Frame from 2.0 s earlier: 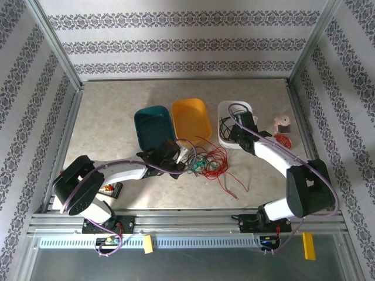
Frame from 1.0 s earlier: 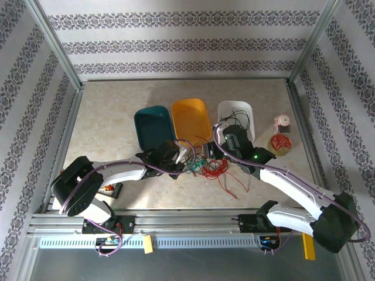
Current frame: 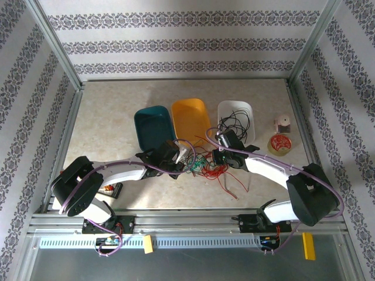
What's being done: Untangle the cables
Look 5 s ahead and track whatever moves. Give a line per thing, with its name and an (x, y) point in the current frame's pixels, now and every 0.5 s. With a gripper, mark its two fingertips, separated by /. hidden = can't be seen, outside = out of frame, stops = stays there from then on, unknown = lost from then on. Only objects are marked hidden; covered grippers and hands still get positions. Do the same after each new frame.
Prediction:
black cable: (200, 156) (203, 155) (219, 140) (234, 126) stops
robot's left gripper: (181, 167)/(181, 167) (181, 167)/(181, 167) (181, 167)/(181, 167) (181, 167)/(181, 167) (181, 166)/(181, 166) (182, 164)/(182, 164) (186, 164)/(186, 164) (177, 159)/(186, 163) (185, 155)/(194, 160) (194, 153)/(201, 158) (190, 162)/(197, 167)
robot's right gripper: (215, 156)/(216, 156) (217, 151)/(217, 151) (247, 127)/(247, 127) (258, 113)/(259, 113) (243, 128)/(249, 131) (231, 129)/(241, 132) (196, 163)/(205, 160) (196, 164)/(201, 163) (197, 166)/(201, 165) (200, 167)/(204, 166) (203, 166)/(207, 166)

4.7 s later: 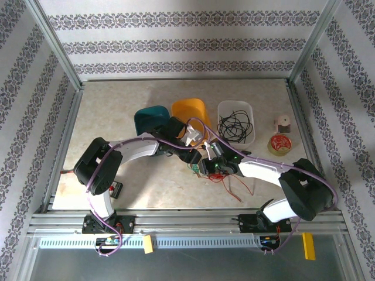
green cable: (197, 166) (199, 164) (201, 163) (200, 155) (186, 126) (185, 136) (188, 120) (188, 121) (187, 126) stops
green cable: (200, 166) (202, 165) (205, 164) (208, 161) (209, 159) stops
green cable: (199, 167) (202, 166) (204, 165) (208, 162) stops
green cable: (201, 168) (204, 167) (206, 166) (210, 164) stops
red cable: (217, 162) (219, 163) (221, 164) stops
robot's left gripper: (194, 155)/(200, 160) (191, 161)/(197, 167) (201, 161)/(201, 161) (195, 148)/(195, 148) (179, 134)/(179, 134) (178, 141)/(178, 141) (182, 125)/(182, 125) (181, 124)/(186, 123) (186, 121)/(198, 122) (182, 143)/(193, 147) (190, 158)/(199, 165)
robot's right gripper: (201, 167)/(205, 166) (203, 166)/(206, 166) (205, 165)/(208, 165) (209, 163)/(211, 163) (212, 161)/(214, 161) (210, 161)/(217, 160) (216, 149)/(226, 149) (220, 152)/(230, 152) (218, 157)/(227, 156) (216, 154)/(223, 154) (214, 156)/(221, 156)

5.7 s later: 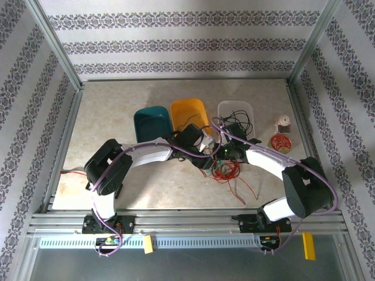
green cable: (214, 160) (217, 157) (225, 140) (214, 132) (198, 127) (192, 126) stops
green cable: (210, 166) (209, 166) (199, 171) (196, 171) stops
green cable: (210, 168) (210, 168) (200, 173) (197, 174) stops
robot's left gripper: (202, 157)/(210, 164) (207, 160)/(207, 161) (194, 166)/(194, 166) (188, 167)/(192, 169) (177, 137)/(186, 139) (165, 143)/(177, 147) (168, 153)/(178, 157) (160, 159)/(171, 162) (161, 161)/(172, 164) (162, 163)/(172, 167) (163, 164)/(173, 168)
robot's right gripper: (214, 153)/(214, 153) (216, 148)/(216, 148) (230, 142)/(231, 142) (229, 133)/(230, 133) (198, 116)/(201, 117) (194, 129)/(202, 128) (191, 172)/(198, 169) (185, 169)/(192, 165) (184, 165)/(190, 162) (182, 167)/(187, 164) (184, 166)/(185, 166)

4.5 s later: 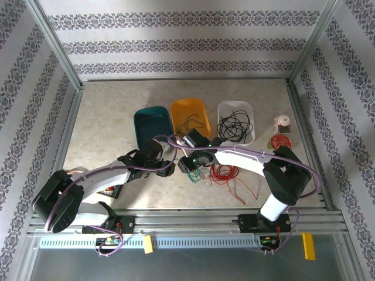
green cable: (195, 172) (195, 171) (199, 166) (203, 161) (206, 156) (210, 153) (212, 148) (204, 139) (197, 130) (192, 126) (191, 127)
green cable: (196, 173) (197, 173) (202, 174) (204, 172) (205, 167) (209, 164) (212, 166) (209, 168) (207, 171) stops
robot's left gripper: (162, 163)/(172, 167) (163, 164)/(173, 168) (179, 160)/(187, 165) (190, 159)/(198, 165) (196, 158)/(201, 162) (195, 156)/(195, 156) (181, 166)/(181, 166) (177, 170)/(177, 170) (179, 164)/(179, 164) (177, 156)/(177, 156) (175, 121)/(175, 121)
robot's right gripper: (182, 167)/(187, 164) (184, 166)/(185, 166) (190, 155)/(191, 155) (195, 149)/(196, 149) (200, 144)/(200, 144) (214, 140)/(214, 140) (232, 139)/(232, 139) (234, 130)/(235, 130) (199, 114)/(199, 115) (187, 106)/(195, 109) (212, 107)/(222, 109)

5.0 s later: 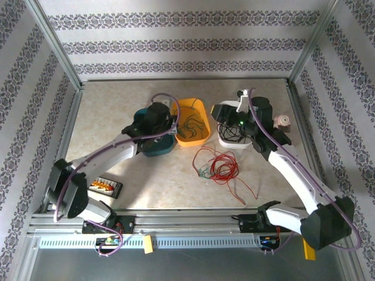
teal plastic bin: (155, 131) (155, 131) (155, 131) (155, 131) (148, 129) (145, 129) (143, 129) (142, 129) (145, 127) (149, 125) (151, 124)
green cable: (205, 172) (205, 172) (205, 172) (205, 172) (205, 172) (199, 159) (192, 143) (185, 127) stops
robot's left gripper: (175, 120)/(175, 120) (178, 127)/(178, 127) (175, 121)/(189, 117) (167, 146)/(180, 147) (168, 156)/(181, 159) (169, 153)/(181, 157) (177, 148)/(188, 154) (146, 137)/(161, 138) (117, 145)/(130, 139) (131, 130)/(136, 128) (131, 117)/(141, 116)
robot's right gripper: (212, 108)/(223, 110) (221, 117)/(232, 119) (217, 128)/(228, 130) (199, 170)/(208, 166) (200, 175)/(208, 172) (202, 173)/(204, 172) (200, 154)/(202, 153) (189, 127)/(191, 127) (186, 113)/(195, 114) (192, 136)/(202, 135) (197, 134)/(208, 134)

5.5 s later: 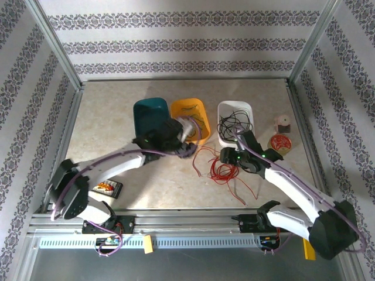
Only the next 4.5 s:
red cable: (224, 165) (224, 165) (224, 165) (219, 157) (206, 132) (173, 110) (145, 108) (151, 119) (155, 126) (155, 127)
red cable: (224, 170) (224, 170) (224, 170) (223, 170) (221, 168) (221, 168) (220, 168) (218, 168) (206, 172) (178, 183)
robot's left gripper: (181, 138)/(193, 146) (218, 163)/(225, 176) (220, 172)/(220, 173) (211, 144)/(211, 145) (199, 115)/(199, 115) (164, 87)/(164, 87) (149, 99)/(149, 99) (137, 106)/(153, 104) (147, 129)/(165, 133) (146, 157)/(163, 163)
robot's right gripper: (223, 155)/(235, 158) (242, 149)/(253, 156) (240, 156)/(251, 161) (228, 166)/(239, 170) (224, 171)/(235, 174) (223, 166)/(233, 168) (222, 159)/(233, 161) (223, 163)/(234, 165) (199, 178)/(208, 174) (185, 173)/(193, 167)

